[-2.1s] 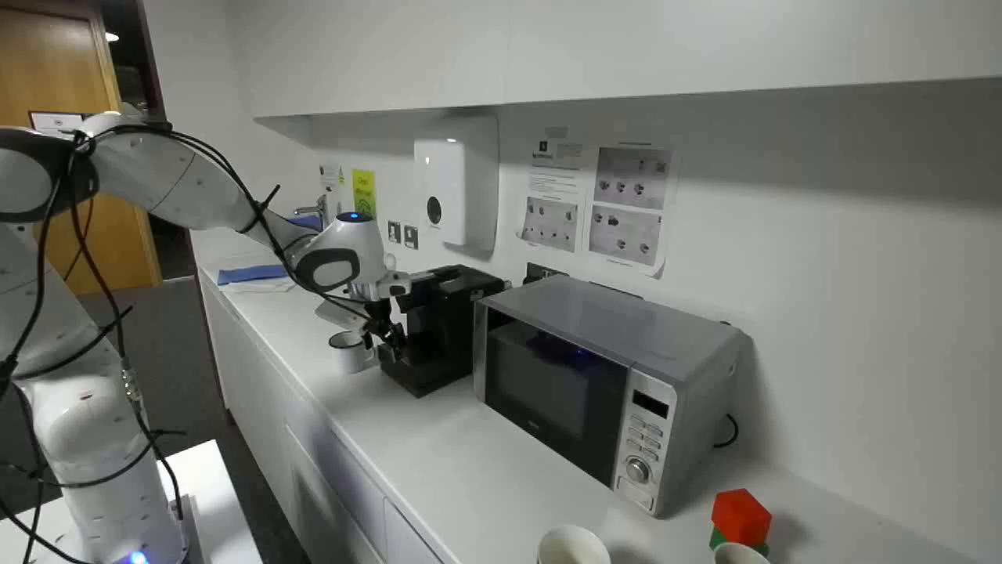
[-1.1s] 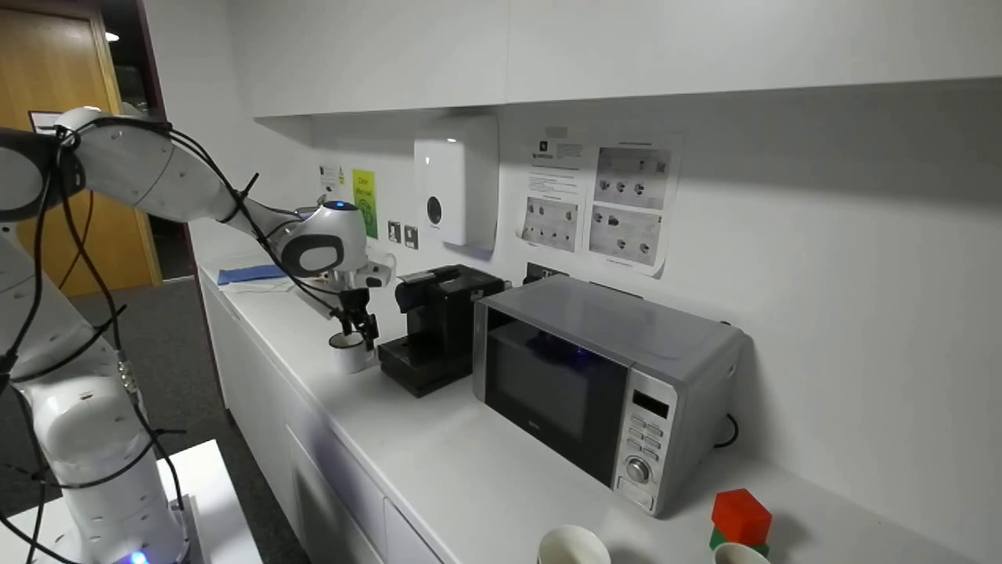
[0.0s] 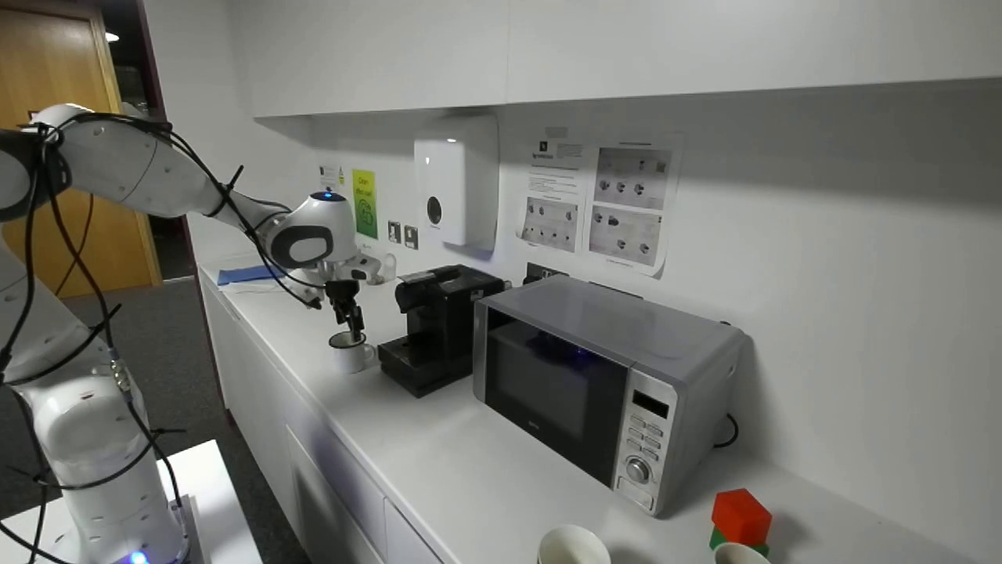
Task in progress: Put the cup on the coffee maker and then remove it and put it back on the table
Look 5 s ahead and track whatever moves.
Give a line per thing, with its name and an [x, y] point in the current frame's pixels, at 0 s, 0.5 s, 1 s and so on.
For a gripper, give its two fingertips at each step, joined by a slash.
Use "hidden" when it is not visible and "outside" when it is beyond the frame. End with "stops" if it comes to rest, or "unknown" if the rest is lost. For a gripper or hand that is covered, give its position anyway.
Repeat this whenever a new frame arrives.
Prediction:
gripper: [357, 341]/[344, 323] [347, 350]/[347, 329] [335, 352]/[346, 331] [333, 350]/[347, 329] [337, 359]/[351, 340] [342, 363]/[355, 344] [346, 367]/[353, 355] [350, 363]/[351, 362] [353, 358]/[354, 357] stops

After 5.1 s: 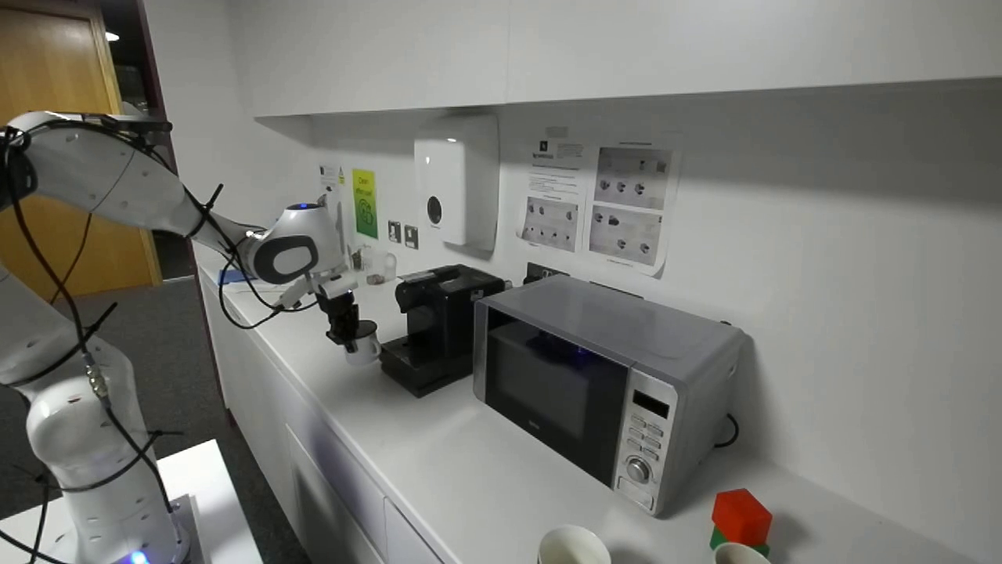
white mug with dark rim: [362, 342] [363, 340] [362, 336] [365, 330] [365, 332] [363, 335] [362, 338] [366, 335] [371, 330] [375, 327] [378, 326]
gripper: [355, 352]/[356, 350] [358, 351]/[359, 349] [357, 346]/[358, 344] [362, 337]/[363, 335] [365, 341]/[366, 339] [363, 343]/[363, 342] [363, 345]/[363, 344] [368, 341]/[367, 339] [373, 337]/[373, 335] [377, 334]/[376, 333] [381, 332]/[380, 331]

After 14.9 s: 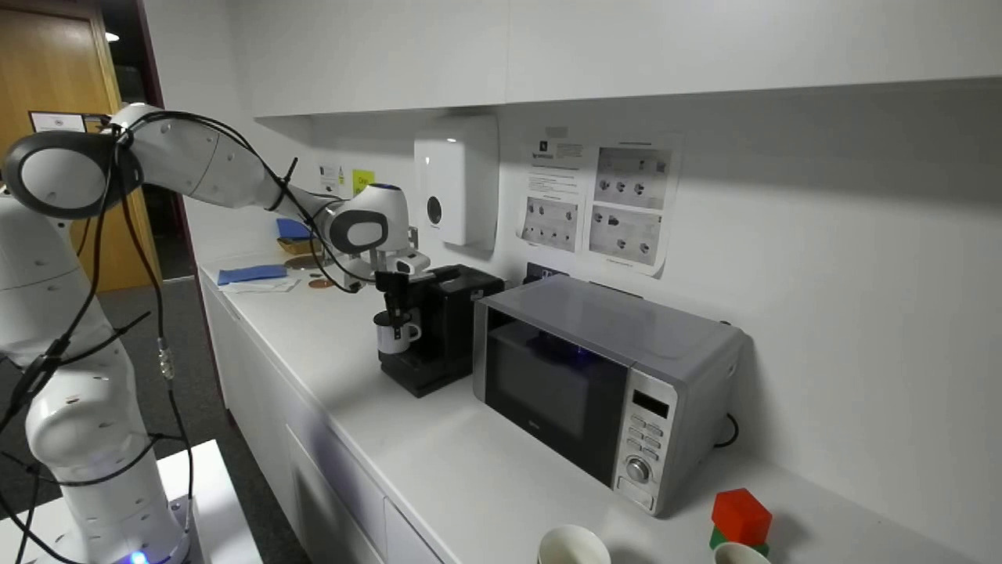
gripper: [399, 340]/[396, 332] [399, 340]/[396, 330] [399, 341]/[395, 330] [399, 341]/[394, 326] [399, 341]/[394, 324] [399, 339]/[394, 322] [399, 337]/[394, 321] [395, 332]/[390, 315] [388, 330]/[382, 313] [380, 327]/[367, 312] [373, 325]/[354, 313]

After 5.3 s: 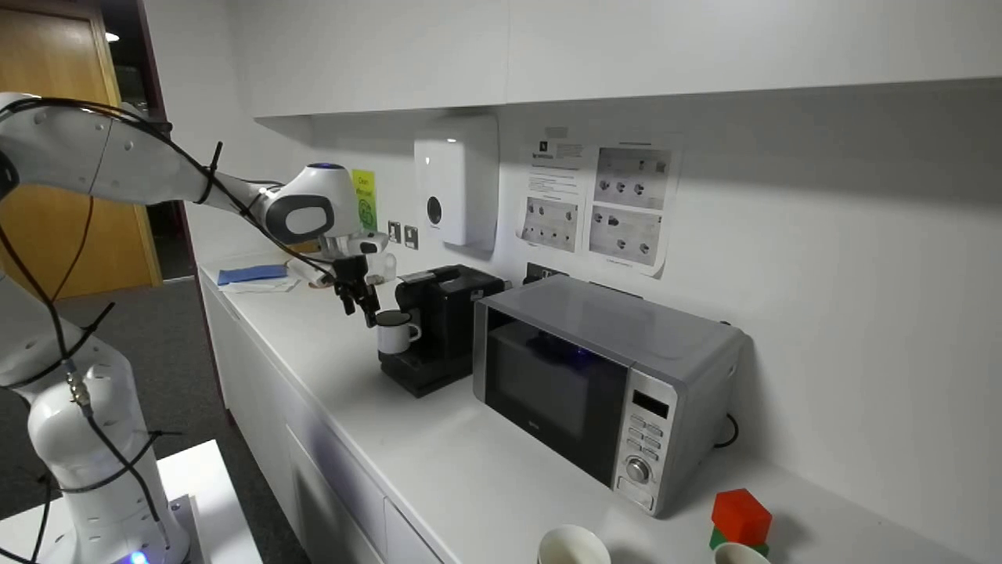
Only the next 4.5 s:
gripper: [373, 326]/[353, 314] [373, 327]/[353, 315] [373, 327]/[353, 315] [373, 327]/[353, 315] [373, 327]/[353, 315] [373, 327]/[353, 315] [373, 327]/[353, 315] [374, 326]/[355, 314] [384, 309]/[366, 296] [395, 289]/[378, 276]

